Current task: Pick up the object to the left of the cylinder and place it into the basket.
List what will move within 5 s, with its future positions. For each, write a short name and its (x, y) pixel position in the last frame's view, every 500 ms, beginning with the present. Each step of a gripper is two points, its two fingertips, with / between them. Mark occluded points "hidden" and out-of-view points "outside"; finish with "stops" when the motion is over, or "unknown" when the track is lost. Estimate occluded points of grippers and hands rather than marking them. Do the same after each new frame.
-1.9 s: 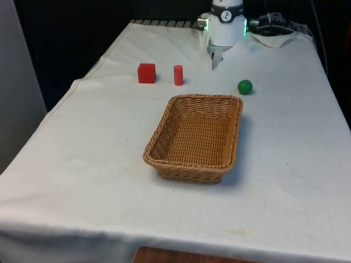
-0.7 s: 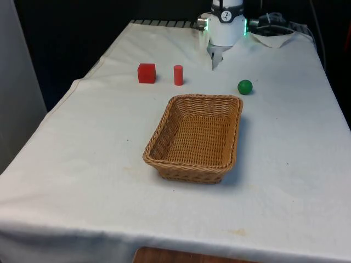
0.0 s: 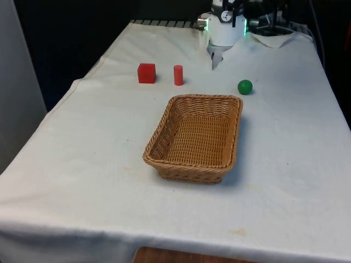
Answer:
green ball: (245, 87) (245, 87) (245, 87) (245, 87) (245, 87) (245, 87) (245, 87) (245, 87) (242, 87) (239, 87) (237, 85)
black two-finger gripper: (234, 27)/(274, 26) (236, 41)/(274, 40) (236, 50)/(272, 49) (236, 59)/(270, 58) (233, 67)/(266, 67) (230, 75)/(263, 75) (228, 81)/(259, 82) (225, 87)/(255, 89) (228, 91)/(250, 92) (230, 91)/(247, 92) (227, 90)/(245, 92)

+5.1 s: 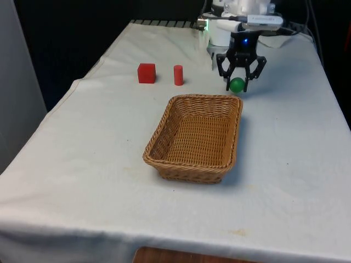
green ball: (237, 85) (235, 81) (237, 70) (230, 65) (219, 72) (208, 82) (200, 98) (197, 112) (194, 124) (192, 133) (192, 135)
black two-finger gripper: (227, 90)/(245, 91) (225, 87)/(243, 88) (227, 76)/(246, 77) (219, 72)/(240, 73) (207, 78)/(228, 80) (196, 89)/(218, 92) (188, 104)/(210, 108) (183, 117)/(206, 120) (180, 125)/(205, 129) (176, 132)/(205, 137) (171, 129)/(211, 135)

